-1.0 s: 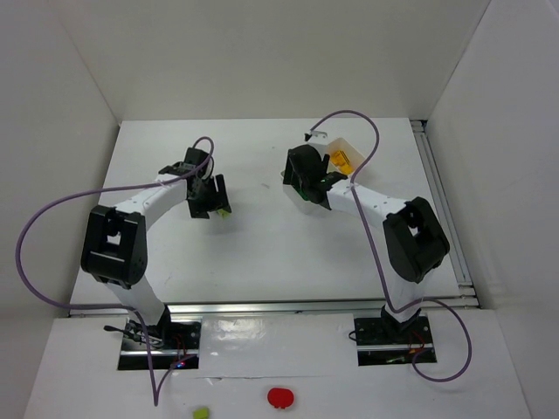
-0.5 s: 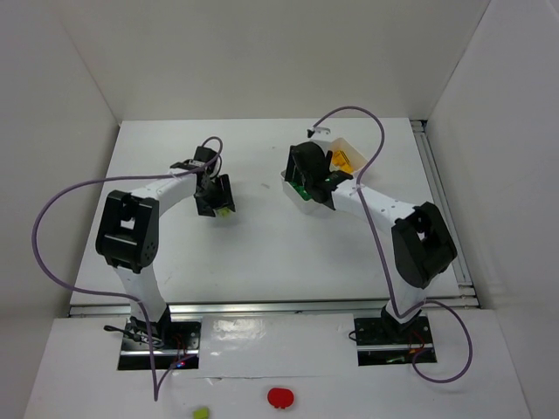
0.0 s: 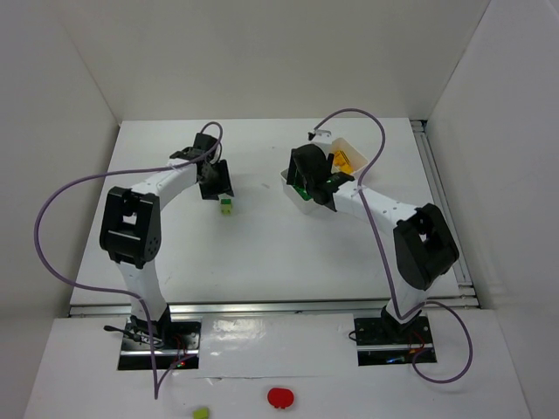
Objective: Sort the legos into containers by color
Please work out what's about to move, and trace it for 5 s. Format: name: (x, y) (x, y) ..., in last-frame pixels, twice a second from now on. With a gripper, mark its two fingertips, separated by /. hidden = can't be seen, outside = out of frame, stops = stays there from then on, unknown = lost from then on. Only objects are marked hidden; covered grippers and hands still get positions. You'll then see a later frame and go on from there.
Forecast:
robot's left gripper: (218, 198)/(232, 195) (218, 208)/(241, 206) (220, 211)/(237, 210) (220, 212)/(235, 211) (216, 217)/(231, 215) (215, 215)/(237, 211) (221, 208)/(235, 204) (219, 206)/(233, 203) (216, 209)/(232, 205) (219, 208)/(230, 206) (222, 207)/(230, 206)

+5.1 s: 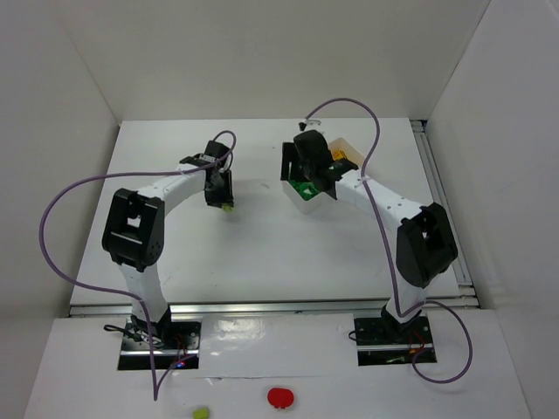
lime green lego brick: (227, 207) (236, 186) (240, 182) (240, 182) (241, 183) (241, 185) (244, 187) (243, 186) (245, 181) (266, 164) (293, 161)
dark green lego brick: hidden (237, 179) (239, 175) (240, 176) (241, 178) hidden hidden hidden (292, 170) (296, 175) (295, 175)
robot's left gripper: (222, 206)/(230, 205) (228, 177)/(236, 178) (232, 181)/(239, 183) (230, 180)/(237, 181) (230, 184)/(238, 185) (230, 183)/(238, 185) (230, 185)/(238, 186) (232, 183)/(239, 184) (232, 180)/(239, 181) (262, 164)/(269, 164) (279, 153)/(286, 152)
robot's right gripper: (283, 171)/(304, 171) (248, 175)/(265, 175) (238, 175)/(253, 177) (238, 177)/(249, 181) (246, 169)/(256, 174) (235, 178)/(244, 182) (239, 179)/(245, 182) (268, 163)/(276, 166) (292, 168)/(301, 171) (299, 173)/(316, 177) (329, 156)/(350, 163)

